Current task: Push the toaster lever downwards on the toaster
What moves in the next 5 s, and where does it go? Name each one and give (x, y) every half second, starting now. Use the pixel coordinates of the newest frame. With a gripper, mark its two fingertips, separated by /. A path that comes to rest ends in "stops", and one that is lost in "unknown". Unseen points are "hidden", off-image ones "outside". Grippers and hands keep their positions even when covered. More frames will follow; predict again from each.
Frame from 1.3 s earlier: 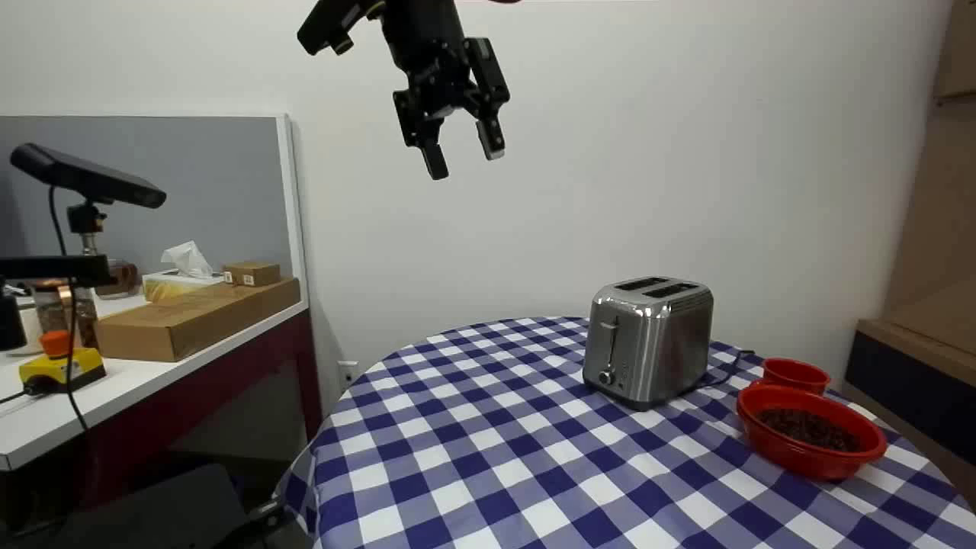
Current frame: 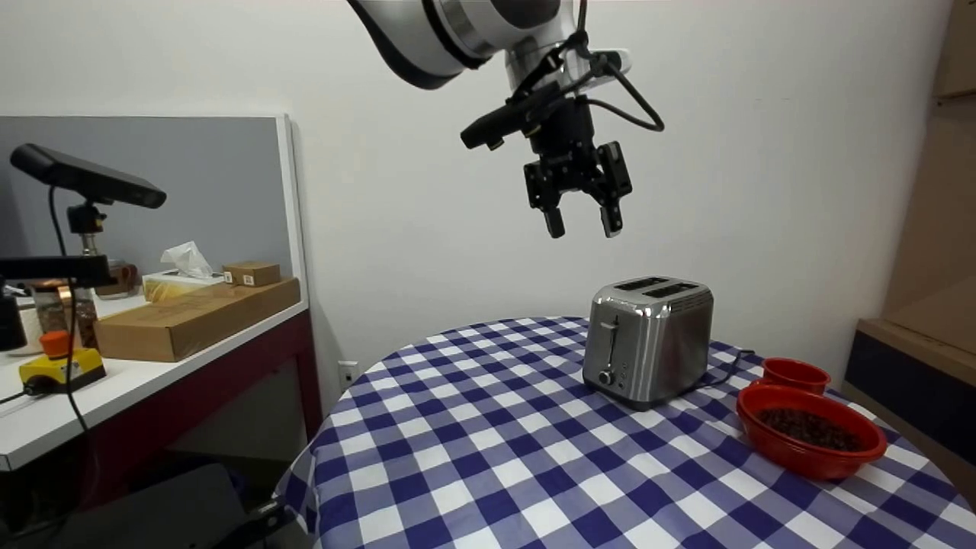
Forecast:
toaster lever: (607, 323) (607, 323) (607, 323) (607, 323) (607, 323) (607, 323) (607, 323) (607, 329) (606, 346) (605, 357) (605, 359)
gripper: (612, 236)/(561, 238) (635, 259)/(595, 257) (630, 273)/(618, 272) (624, 296)/(624, 296) (623, 299)/(623, 299) (623, 299)/(622, 299) (620, 307)/(619, 307) (615, 325)/(614, 325) (613, 341)/(612, 340) (609, 360)/(608, 360) (614, 363)/(613, 362)

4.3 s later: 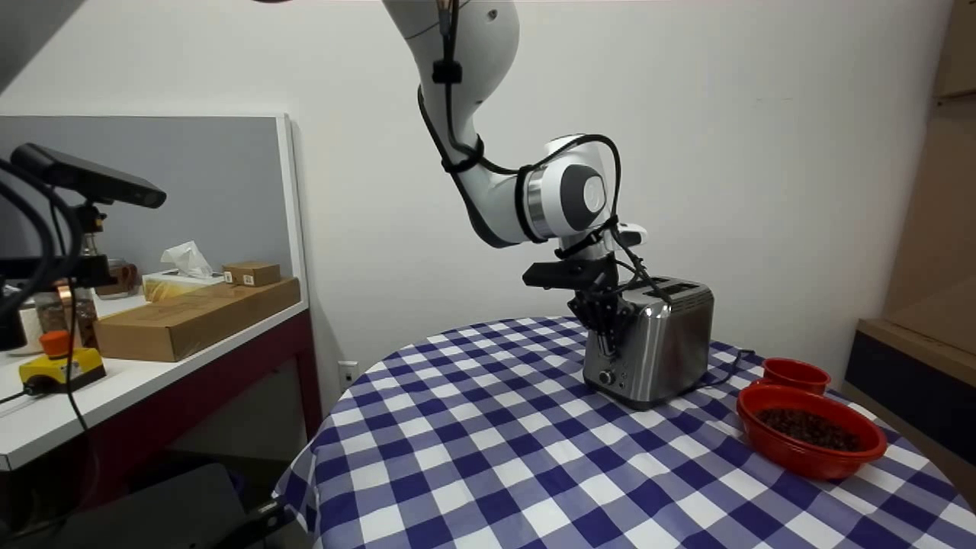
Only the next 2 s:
gripper: (610, 353)/(609, 353) (611, 362)/(610, 362) (616, 359)/(605, 354) (613, 289)/(583, 277) (589, 271)/(545, 262)

